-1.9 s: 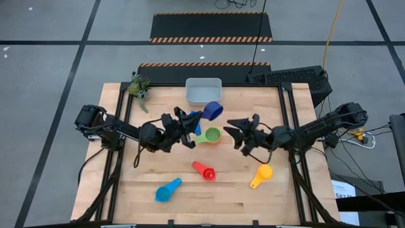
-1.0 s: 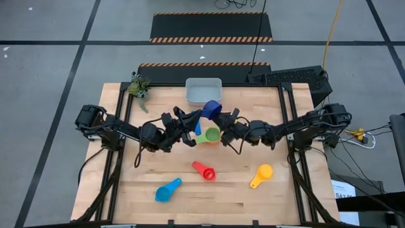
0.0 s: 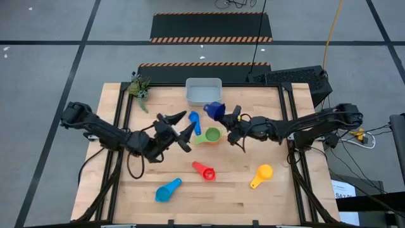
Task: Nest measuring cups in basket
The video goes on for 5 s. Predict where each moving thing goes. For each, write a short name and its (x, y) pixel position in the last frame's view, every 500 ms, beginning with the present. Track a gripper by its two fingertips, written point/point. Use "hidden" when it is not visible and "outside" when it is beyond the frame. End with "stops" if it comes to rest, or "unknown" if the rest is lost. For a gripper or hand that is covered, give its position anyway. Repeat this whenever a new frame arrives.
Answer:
dark blue measuring cup: (215, 110) (215, 122) (217, 128) (220, 128) (223, 126) (227, 124) (227, 125) (222, 128) (220, 131) (218, 131) (215, 134)
robot's left gripper: (187, 111)/(196, 121) (185, 121)/(192, 128) (189, 126)/(196, 134) (191, 129)/(200, 140) (193, 129)/(202, 139) (194, 130)/(204, 143) (195, 131)/(204, 144) (196, 134)/(202, 144) (196, 137)/(199, 143) stops
robot's right gripper: (216, 118)/(216, 118) (221, 132)/(221, 132) (225, 135)/(225, 135) (229, 136)/(229, 136) (233, 132)/(233, 132) (235, 131)/(235, 131) (236, 133)/(236, 133) (230, 135)/(230, 135) (227, 138)/(227, 138) (225, 137)/(225, 137) (223, 141)/(223, 141)

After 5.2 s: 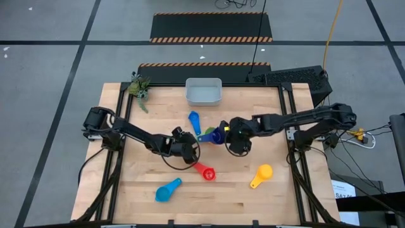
robot's left gripper: (192, 137)/(197, 146) (181, 134)/(187, 141) (180, 134)/(186, 141) (179, 134)/(185, 141) (179, 134)/(185, 141) (180, 134)/(185, 141) (180, 134)/(186, 141) (185, 134)/(190, 142) (191, 133)/(197, 141) (193, 133)/(200, 144) (196, 131)/(201, 142)
robot's right gripper: (222, 141)/(222, 141) (219, 139)/(219, 139) (217, 140)/(217, 140) (217, 140)/(216, 140) (217, 138)/(216, 137) (217, 138)/(216, 138) (218, 137)/(215, 136) (220, 136)/(217, 134) (228, 141)/(226, 137) (235, 151)/(234, 147) (239, 155)/(237, 151)

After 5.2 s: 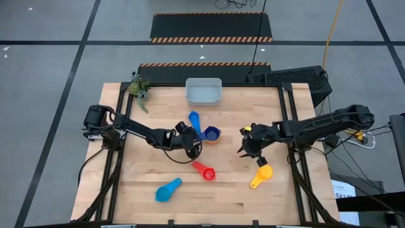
robot's left gripper: (196, 132)/(202, 143) (196, 132)/(201, 143) (196, 132)/(201, 140) (198, 136)/(200, 141) (197, 134)/(201, 141) (197, 131)/(202, 140) (197, 139)/(203, 149) (197, 148)/(202, 158) (195, 155)/(200, 166) (194, 158)/(198, 169) (194, 153)/(199, 164)
robot's right gripper: (240, 157)/(238, 153) (241, 158)/(239, 154) (241, 158)/(239, 154) (241, 158)/(239, 154) (243, 161)/(241, 157) (252, 180)/(249, 172) (248, 190)/(245, 182) (249, 194)/(248, 186) (250, 194)/(249, 186) (251, 188)/(250, 183) (257, 187)/(257, 182)

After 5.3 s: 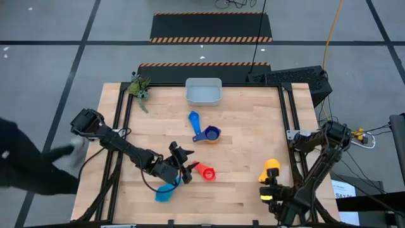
yellow measuring cup: (270, 169) (270, 169) (270, 169) (270, 168) (270, 166) (267, 160) (254, 151) (241, 143) (230, 136) (229, 132) (229, 132)
robot's left gripper: (195, 152)/(199, 163) (195, 152)/(200, 163) (195, 152)/(200, 163) (195, 152)/(200, 163) (200, 152)/(205, 164) (204, 143)/(209, 155) (211, 144)/(215, 156) (217, 144)/(220, 156) (224, 136)/(226, 148) (225, 133)/(226, 140) (226, 135)/(226, 135)
robot's right gripper: (261, 186)/(261, 181) (261, 183)/(261, 178) (261, 180)/(262, 175) (261, 178)/(261, 177) (260, 177)/(260, 177) (252, 165)/(252, 165) (238, 157)/(238, 157) (229, 142)/(229, 142) (222, 142)/(222, 142) (220, 136)/(220, 136) (220, 135)/(220, 135)

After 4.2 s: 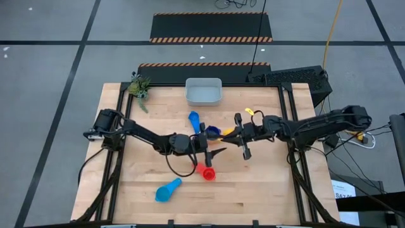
yellow measuring cup: (230, 134) (229, 130) (229, 134) (228, 132) (225, 126) (223, 122) (223, 128) stops
robot's left gripper: (224, 136)/(227, 147) (225, 131)/(226, 136) (226, 135)/(226, 136) (225, 132)/(225, 133) (221, 121)/(221, 121) (215, 122)/(215, 122) (215, 127)/(215, 127) (215, 128)/(215, 129) (216, 127)/(216, 128) (216, 129)/(216, 129) (213, 131)/(214, 143)
robot's right gripper: (220, 139)/(220, 139) (220, 135)/(220, 135) (221, 135)/(221, 134) (237, 136)/(238, 128) (244, 146)/(244, 141) (241, 141)/(244, 141) (240, 144)/(242, 148) (236, 135)/(238, 139) (236, 133)/(237, 136) (235, 135)/(235, 135) (237, 130)/(237, 130)

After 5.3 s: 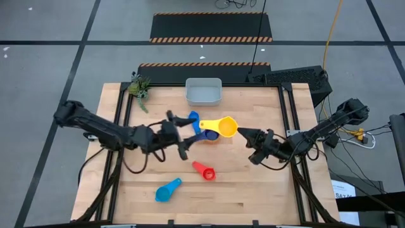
yellow measuring cup: (222, 126) (218, 133) (213, 140) (209, 142) (208, 140) (208, 140) (201, 141) (195, 139) (196, 133) (199, 127) (202, 132)
robot's left gripper: (197, 119)/(203, 133) (187, 122)/(193, 136) (193, 128)/(196, 141) (194, 133)/(195, 145) (193, 131)/(194, 137) (193, 134)/(193, 134) (186, 135)/(186, 135) (182, 136)/(182, 136) (184, 124)/(184, 124) (188, 118)/(188, 119) (190, 128)/(190, 128)
robot's right gripper: (238, 128)/(238, 128) (238, 128)/(238, 128) (228, 140)/(228, 140) (222, 141)/(222, 141) (222, 138)/(222, 138) (222, 138)/(222, 138) (223, 137)/(224, 134) (226, 135)/(229, 130) (229, 146)/(232, 141) (229, 148)/(230, 145) (229, 140)/(229, 140)

